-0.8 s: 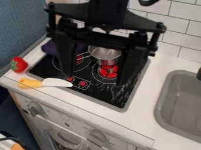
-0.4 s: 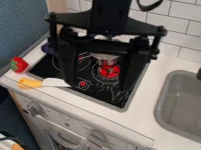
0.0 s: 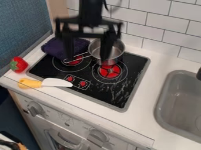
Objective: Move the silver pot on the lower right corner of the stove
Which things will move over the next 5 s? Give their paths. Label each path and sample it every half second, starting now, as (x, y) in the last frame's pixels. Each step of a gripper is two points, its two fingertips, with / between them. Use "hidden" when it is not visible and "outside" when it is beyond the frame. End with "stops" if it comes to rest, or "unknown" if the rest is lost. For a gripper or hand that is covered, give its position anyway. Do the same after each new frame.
silver pot: (105, 52) (105, 52) (105, 52) (104, 53) (102, 54) (100, 55) (101, 58) (103, 62) (109, 78) (120, 93) (123, 96)
black robot gripper: (70, 60)/(104, 61) (83, 44)/(108, 42) (102, 49)/(126, 48) (111, 53)/(130, 53) (114, 56)/(126, 58) (116, 60)/(123, 61) (117, 61)/(124, 62) (118, 62)/(125, 62) (126, 79)/(132, 80) (138, 97)/(143, 96) (139, 98)/(147, 98)

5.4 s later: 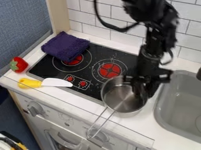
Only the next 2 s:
black robot gripper: (138, 96)/(150, 97) (123, 82)/(148, 82) (106, 63)/(131, 64) (89, 53)/(115, 53) (73, 47)/(98, 47)

